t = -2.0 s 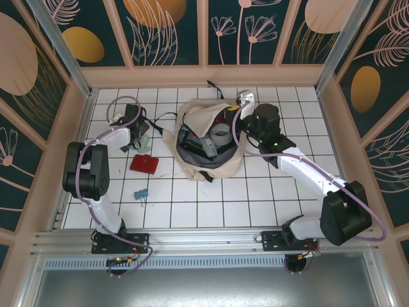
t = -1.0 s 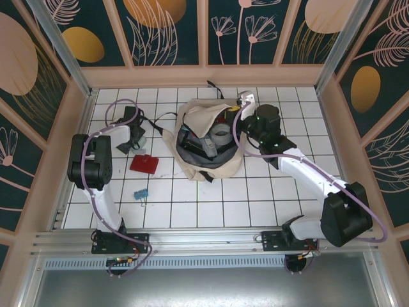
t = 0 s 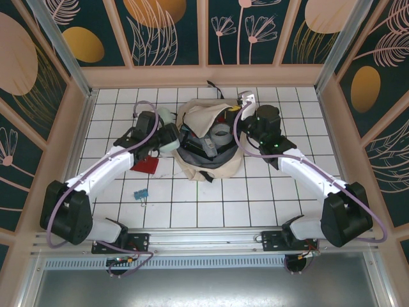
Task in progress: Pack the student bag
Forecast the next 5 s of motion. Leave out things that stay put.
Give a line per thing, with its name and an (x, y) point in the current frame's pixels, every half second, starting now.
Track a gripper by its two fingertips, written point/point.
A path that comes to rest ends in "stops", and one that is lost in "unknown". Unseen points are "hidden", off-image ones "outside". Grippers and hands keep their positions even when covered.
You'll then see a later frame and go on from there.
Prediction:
mint green case: (167, 130) (194, 152) (209, 146) (197, 136) (195, 138) stops
robot's left gripper: (160, 137)/(173, 131) (188, 156)/(202, 156) (209, 149)/(223, 152) (190, 137)/(204, 135) (185, 133)/(205, 128) (163, 143)/(184, 136) (137, 186)/(153, 179) (136, 208)/(146, 197) (141, 201)/(145, 191) (138, 196)/(139, 195) (143, 170)/(144, 170)

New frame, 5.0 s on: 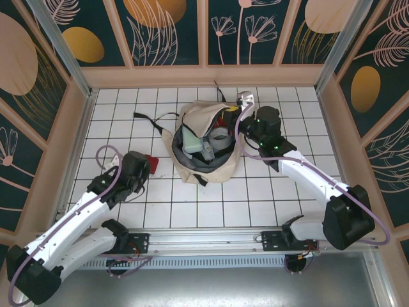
blue binder clip: hidden (187, 140) (213, 146) (218, 158) stops
red wallet: (144, 164) (144, 164) hidden hidden (144, 164) (144, 164) (146, 163) (160, 158) (180, 152) (200, 146) (214, 140)
robot's left gripper: (143, 171)/(143, 171) (183, 145)/(184, 145) (208, 146)/(208, 146) (195, 146)/(209, 140) (145, 146)/(165, 133) (136, 173)/(149, 161) (142, 172)/(147, 167) (142, 162)/(142, 161) (161, 146)/(161, 145) (192, 149)/(193, 148) (210, 143)/(211, 143)

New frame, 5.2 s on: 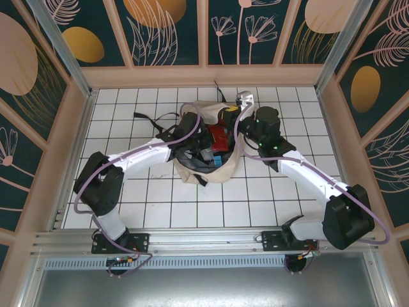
beige backpack: (206, 141) (206, 141) (207, 141) (208, 141) (210, 141) (212, 138) (214, 134) stops
robot's left gripper: (211, 140)/(212, 139) (197, 139)/(210, 135) (178, 134)/(193, 129) (176, 139)/(191, 135) (168, 139)/(185, 135) (167, 131)/(181, 127) (176, 142)/(178, 141) (186, 146)/(194, 143) (173, 135)/(181, 133) (180, 132)/(186, 131) (189, 136)/(189, 136)
robot's right gripper: (223, 109)/(224, 109) (224, 108)/(224, 108) (223, 109)/(223, 109) (215, 125)/(225, 120) (226, 139)/(237, 136) (248, 150)/(260, 156) (247, 138)/(247, 139) (245, 113)/(250, 115) (236, 113)/(242, 115) (221, 124)/(227, 125) (218, 129)/(224, 129)

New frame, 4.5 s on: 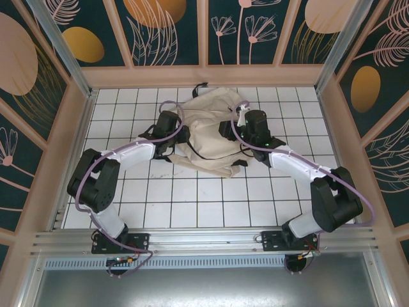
robot's left gripper: (180, 132)/(186, 131) (189, 136)/(190, 136) (181, 137)/(192, 135) (167, 140)/(177, 137) (173, 144)/(183, 139) (174, 142)/(184, 138) (174, 138)/(184, 134) (185, 133)/(185, 132) (182, 132)/(182, 131) (173, 130)/(175, 128) (174, 132)/(182, 128)
robot's right gripper: (221, 125)/(227, 125) (218, 129)/(224, 129) (206, 134)/(212, 134) (196, 143)/(203, 143) (192, 141)/(198, 141) (189, 140)/(195, 140) (192, 139)/(192, 139) (192, 141)/(192, 141) (211, 145)/(211, 145) (238, 144)/(239, 144) (229, 148)/(229, 148)

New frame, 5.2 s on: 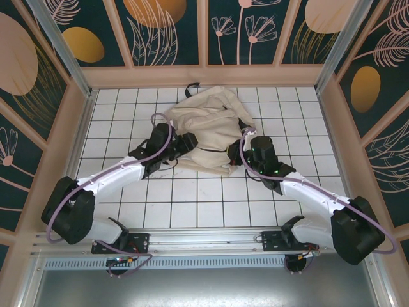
beige backpack: (208, 130) (208, 130) (205, 132) (200, 136) (195, 139) (195, 139) (195, 139) (195, 139) (193, 140) (190, 141) (185, 143)
robot's left gripper: (187, 144)/(195, 139) (205, 157)/(213, 150) (217, 149)/(217, 149) (187, 150)/(188, 149) (167, 152)/(174, 146) (191, 152)/(198, 145) (224, 154)/(231, 147) (224, 156)/(229, 148) (221, 152)/(221, 151) (200, 159)/(200, 159) (188, 164)/(188, 164)
robot's right gripper: (229, 148)/(229, 148) (229, 147)/(229, 147) (230, 149)/(230, 149) (240, 144)/(241, 144) (241, 144)/(241, 144) (237, 142)/(237, 142) (239, 145)/(239, 145) (239, 145)/(239, 145) (239, 147)/(239, 146) (233, 146)/(233, 146) (234, 140)/(234, 140)

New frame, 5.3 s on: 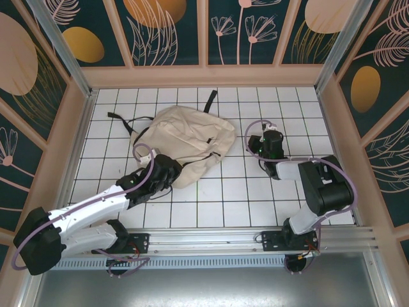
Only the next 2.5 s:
beige backpack: (183, 144) (185, 143) (191, 142) (197, 142) stops
robot's left gripper: (178, 166)/(178, 165) (186, 165)/(186, 164) (212, 158)/(212, 158) (212, 149)/(231, 143) (133, 130)/(155, 118) (94, 150)/(113, 137)
robot's right gripper: (253, 137)/(253, 137) (241, 141)/(246, 142) (243, 144)/(250, 146) (254, 131)/(270, 137) (265, 123)/(287, 128) (273, 133)/(295, 136)

